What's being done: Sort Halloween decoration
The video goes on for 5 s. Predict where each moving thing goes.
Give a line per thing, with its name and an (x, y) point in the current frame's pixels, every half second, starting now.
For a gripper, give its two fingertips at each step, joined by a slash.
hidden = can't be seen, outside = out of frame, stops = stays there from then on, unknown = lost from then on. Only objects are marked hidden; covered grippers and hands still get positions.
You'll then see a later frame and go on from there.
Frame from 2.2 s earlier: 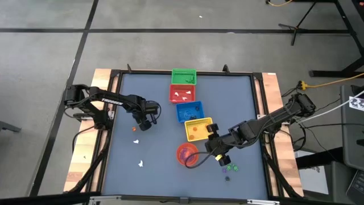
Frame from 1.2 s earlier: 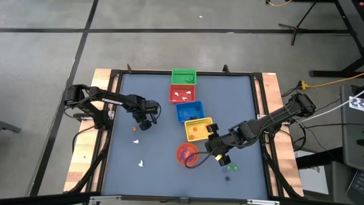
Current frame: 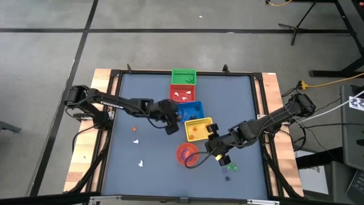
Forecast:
orange pumpkin decoration: (179, 117) (191, 126) (192, 130) stops
robot's left gripper: (179, 118)/(180, 120) (193, 123)/(194, 126) (193, 126)/(194, 130) stops
robot's right gripper: (208, 150)/(206, 144) (208, 150)/(206, 144) (208, 150)/(206, 144) (215, 147)/(213, 141) (229, 135)/(229, 129) (224, 157)/(224, 152) (230, 180)/(230, 175) (230, 185)/(230, 180) (229, 185)/(229, 179) (227, 183)/(227, 177) (226, 181)/(225, 175)

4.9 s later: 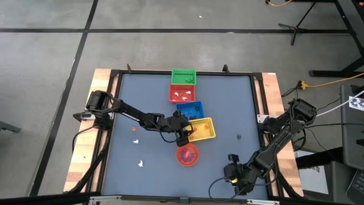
black spider decoration: (227, 179) hidden hidden hidden hidden hidden hidden (186, 113) stops
robot's left gripper: (192, 125)/(194, 131) (192, 125)/(194, 131) (192, 125)/(194, 131) (192, 125)/(194, 131) (191, 122)/(192, 129) (166, 127)/(166, 134) (150, 148)/(150, 155) (143, 160)/(143, 168) (140, 164)/(140, 171) (141, 162)/(144, 169) (140, 161)/(144, 166)
robot's right gripper: (226, 181)/(225, 175) (226, 180)/(225, 174) (225, 179)/(225, 175) (224, 179)/(223, 175) (208, 167)/(207, 164) (193, 142)/(192, 139) (191, 121)/(190, 118) (192, 112)/(191, 109) stops

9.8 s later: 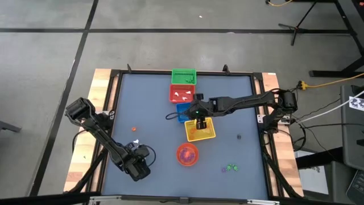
robot's left gripper: (141, 158)/(144, 163) (142, 159)/(144, 162) (142, 159)/(143, 161) (142, 159)/(143, 161) (142, 159)/(143, 161) (146, 159)/(147, 161) (155, 153)/(156, 155) (171, 130)/(172, 132) (183, 95)/(183, 97) (176, 88)/(177, 89) (180, 89)/(181, 90)
robot's right gripper: (192, 115)/(191, 108) (192, 115)/(191, 108) (192, 115)/(191, 108) (192, 115)/(191, 108) (192, 115)/(191, 108) (192, 115)/(191, 108) (192, 114)/(192, 107) (202, 114)/(202, 107) (214, 130)/(213, 123) (218, 146)/(217, 139) (220, 153)/(219, 146)

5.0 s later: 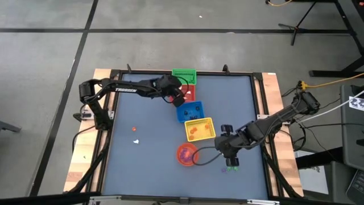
robot's left gripper: (180, 89)/(180, 90) (179, 89)/(182, 93) (179, 89)/(182, 93) (179, 89)/(182, 93) (179, 89)/(182, 93) (179, 89)/(182, 93) (179, 89)/(182, 93) (180, 87)/(182, 91) (172, 91)/(174, 96) (159, 114)/(160, 119) (159, 119)/(159, 124)
robot's right gripper: (220, 153)/(219, 145) (218, 157)/(217, 149) (228, 169)/(225, 162) (229, 168)/(227, 161) (230, 170)/(227, 163) (230, 169)/(227, 163) (229, 167)/(228, 165) (227, 167)/(226, 165) (209, 145)/(208, 142) (196, 105)/(196, 103) (187, 81)/(187, 79)

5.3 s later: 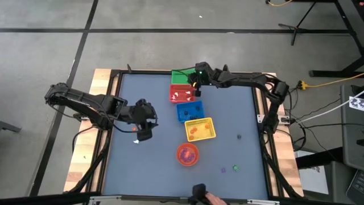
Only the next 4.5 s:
robot's left gripper: (157, 119)/(158, 125) (144, 129)/(145, 134) (136, 133)/(138, 138) (136, 139)/(137, 143) (137, 139)/(138, 144) (137, 140)/(138, 143) (137, 140)/(137, 143) (143, 143)/(143, 145) (142, 146)/(142, 149) (142, 145)/(142, 148)

